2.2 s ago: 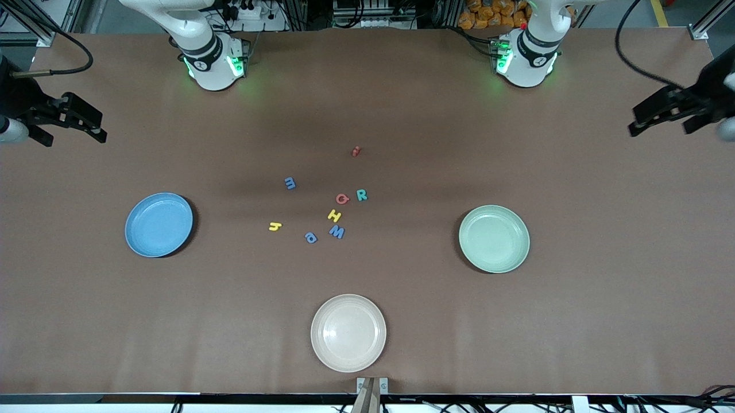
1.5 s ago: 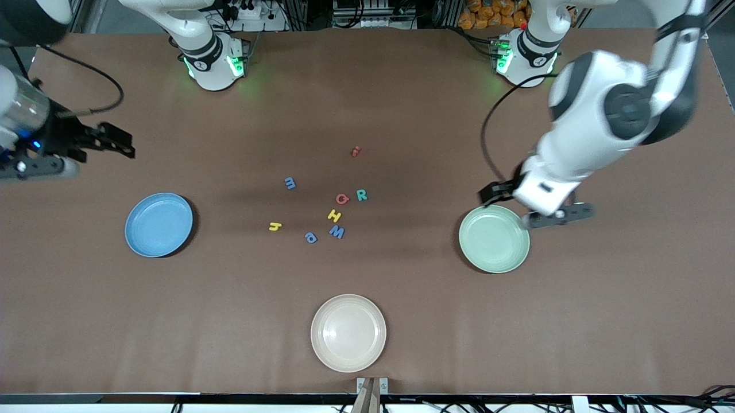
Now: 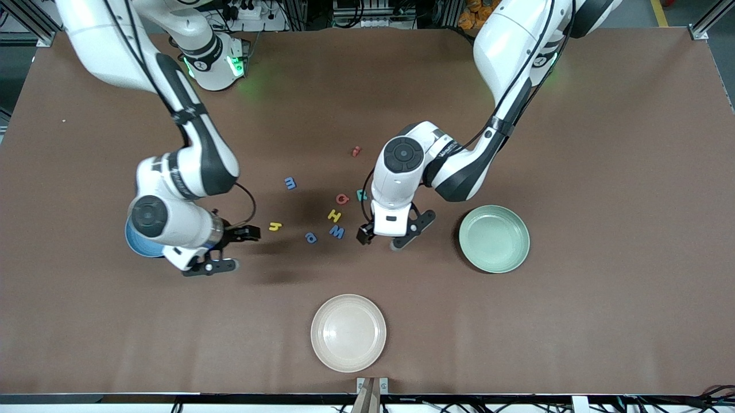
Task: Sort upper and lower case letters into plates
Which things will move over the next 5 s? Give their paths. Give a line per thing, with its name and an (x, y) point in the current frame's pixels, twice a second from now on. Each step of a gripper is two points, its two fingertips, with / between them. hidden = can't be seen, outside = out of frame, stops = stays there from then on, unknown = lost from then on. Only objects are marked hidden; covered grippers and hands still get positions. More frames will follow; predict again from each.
yellow lowercase letter h: (274, 226) (274, 226) hidden hidden (274, 226) (274, 226) (273, 226) (248, 229) (196, 231) (158, 231) (167, 232)
robot's left gripper: (368, 241)/(391, 221) (352, 245)/(384, 248) (350, 242)/(377, 261) (341, 244)/(366, 264) (324, 238)/(350, 255) (325, 239)/(350, 255) (323, 236)/(347, 253) (325, 233)/(349, 249) (326, 229)/(349, 244) stops
robot's right gripper: (222, 242)/(254, 237) (240, 247)/(270, 245) (254, 233)/(283, 235) (257, 224)/(284, 228) (261, 221)/(289, 224) (261, 223)/(289, 226) (269, 226)/(280, 227) (259, 229)/(270, 230) (186, 232)/(199, 231) (148, 231)/(164, 229) (146, 235)/(179, 229)

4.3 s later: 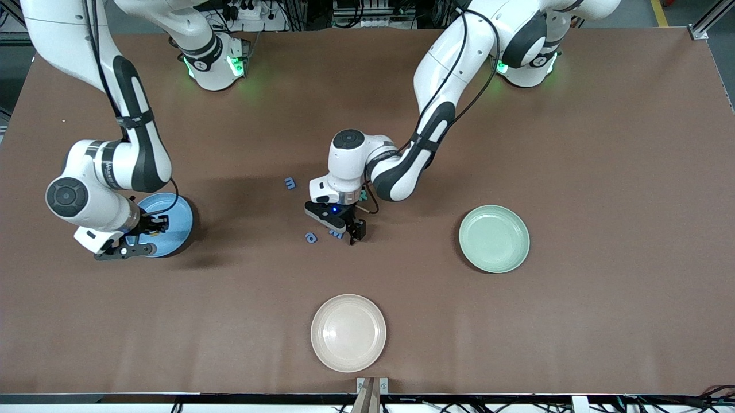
robot's left gripper: (327, 228)/(350, 243) (329, 231)/(354, 244) (325, 229)/(350, 243) (326, 230)/(348, 242) (327, 230)/(349, 242) (329, 232)/(346, 241) (330, 233)/(343, 240) (330, 233)/(342, 239) (338, 235)/(350, 241) (369, 242)/(382, 249) (438, 250)/(449, 260)
robot's right gripper: (150, 231)/(163, 230) (147, 234)/(176, 229) (147, 235)/(179, 230) (148, 236)/(180, 230) (148, 236)/(181, 230) (149, 236)/(181, 230) (150, 236)/(182, 230) (152, 236)/(184, 230) (160, 237)/(192, 230) (208, 231)/(239, 223) (258, 212)/(287, 202)

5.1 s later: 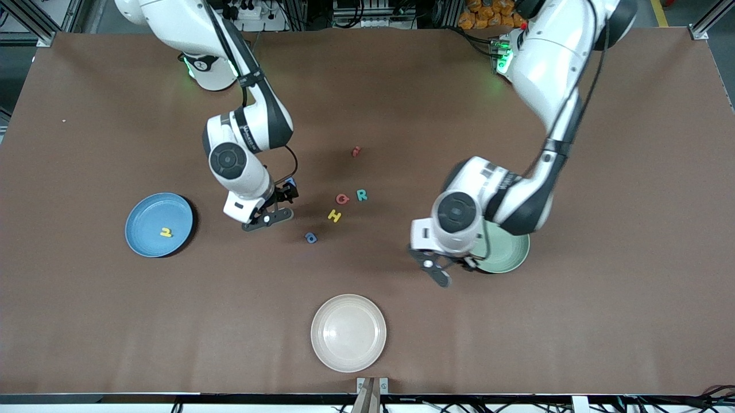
robot's left gripper: (448, 251)/(459, 261) (494, 238)/(504, 250) (471, 231)/(492, 253) (422, 231)/(451, 242) (388, 224)/(419, 225) (366, 219)/(397, 216) (333, 214)/(364, 222) (350, 208)/(374, 224) (352, 193)/(373, 212) (354, 190)/(374, 208) (355, 193)/(368, 205)
robot's right gripper: (261, 210)/(290, 200) (281, 193)/(308, 183) (283, 185)/(310, 175) (279, 187)/(306, 177) (279, 187)/(306, 178) (279, 188)/(304, 179) (290, 187)/(298, 184) (281, 186)/(289, 184) (212, 214)/(220, 211) (161, 229)/(169, 225) (140, 231)/(160, 221)

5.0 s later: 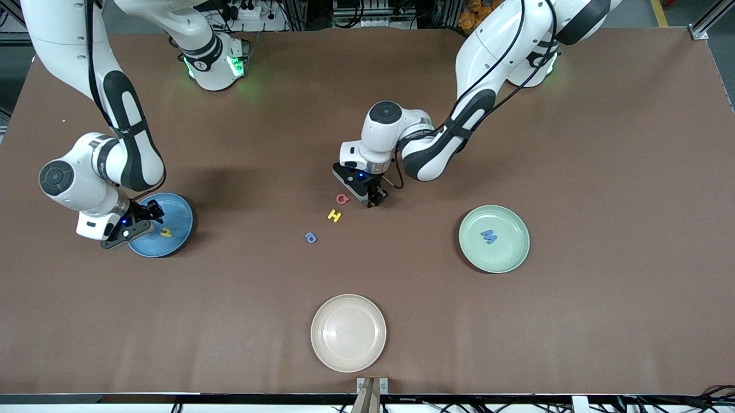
robot's left gripper: (355, 192)/(368, 206) (357, 196)/(366, 204) (366, 203)/(374, 211) (405, 215)/(414, 225) (482, 215)/(490, 227) (492, 217)/(503, 234) (479, 215)/(499, 239) (439, 228)/(463, 242) (399, 236)/(427, 239) (386, 240)/(413, 242) (387, 241)/(415, 243)
robot's right gripper: (141, 231)/(160, 221) (131, 236)/(159, 222) (138, 242)/(166, 226) (175, 258)/(202, 240) (238, 262)/(261, 239) (281, 256)/(302, 234) (295, 252)/(315, 230) stops

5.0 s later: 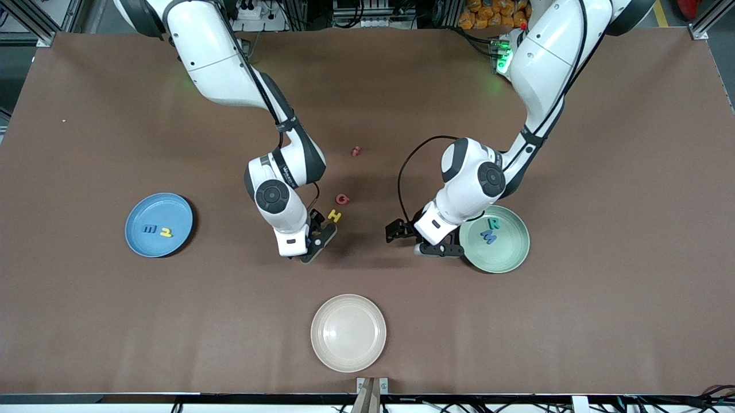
robot's left gripper: (387, 241)/(415, 243) (384, 239)/(411, 242) (357, 238)/(384, 245) (341, 216)/(367, 232) (336, 193)/(360, 209) (335, 193)/(358, 208) (331, 192)/(354, 207) (332, 192)/(349, 202) (334, 194)/(344, 200) (348, 201)/(358, 207) (385, 207)/(395, 215)
robot's right gripper: (300, 251)/(318, 230) (303, 248)/(310, 240) (247, 271)/(257, 264) (162, 260)/(173, 256) (137, 228)/(147, 224) (145, 223)/(162, 217) (137, 231)/(164, 221) (135, 235)/(163, 225) (136, 235)/(164, 225) stops

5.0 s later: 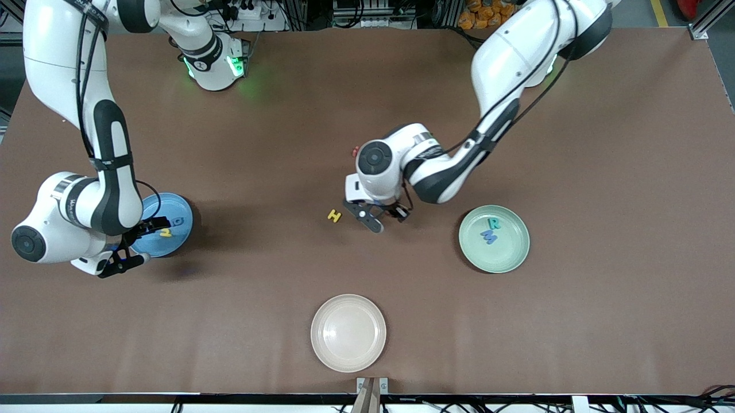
robot's left gripper: (383, 207)/(392, 215) (451, 220)/(459, 231) (469, 213)/(477, 223) (472, 211)/(483, 226) (448, 216)/(469, 239) (402, 230)/(430, 244) (361, 229)/(391, 233) (344, 220)/(374, 220) (346, 219)/(376, 225) (350, 227)/(380, 232) (354, 230)/(384, 238)
robot's right gripper: (141, 234)/(168, 224) (175, 237)/(202, 223) (215, 224)/(246, 214) (265, 193)/(297, 188) (312, 154)/(343, 155) (329, 147)/(357, 157) (339, 148)/(364, 160) (345, 146)/(368, 159) (348, 147)/(368, 159) (357, 154)/(360, 155) (355, 155)/(358, 156)

